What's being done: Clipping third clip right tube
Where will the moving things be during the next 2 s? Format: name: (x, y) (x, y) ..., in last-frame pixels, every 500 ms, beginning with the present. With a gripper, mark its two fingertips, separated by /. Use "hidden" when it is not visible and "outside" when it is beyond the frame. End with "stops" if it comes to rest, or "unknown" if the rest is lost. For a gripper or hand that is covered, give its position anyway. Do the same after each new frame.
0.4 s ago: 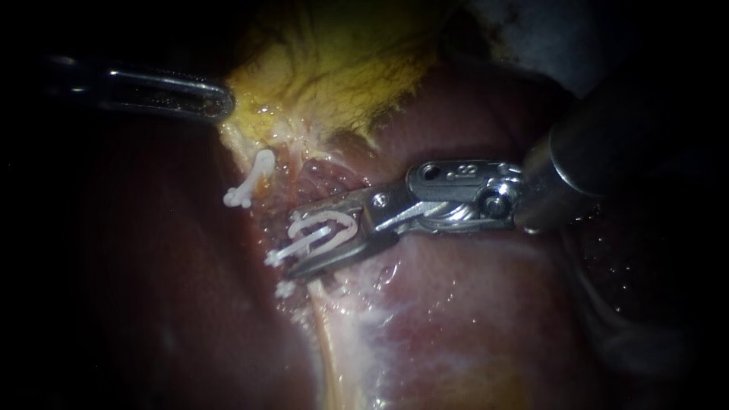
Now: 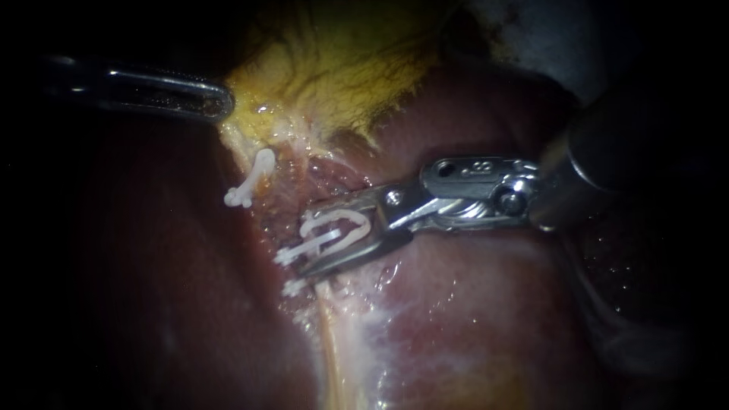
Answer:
white surgical clip: (337, 233) (357, 213) (319, 205) (307, 198) (295, 190)
right gripper: (303, 215)/(298, 274) (326, 198)/(321, 252) (281, 194)/(281, 235) (269, 192)/(269, 222) (256, 191)/(257, 210)

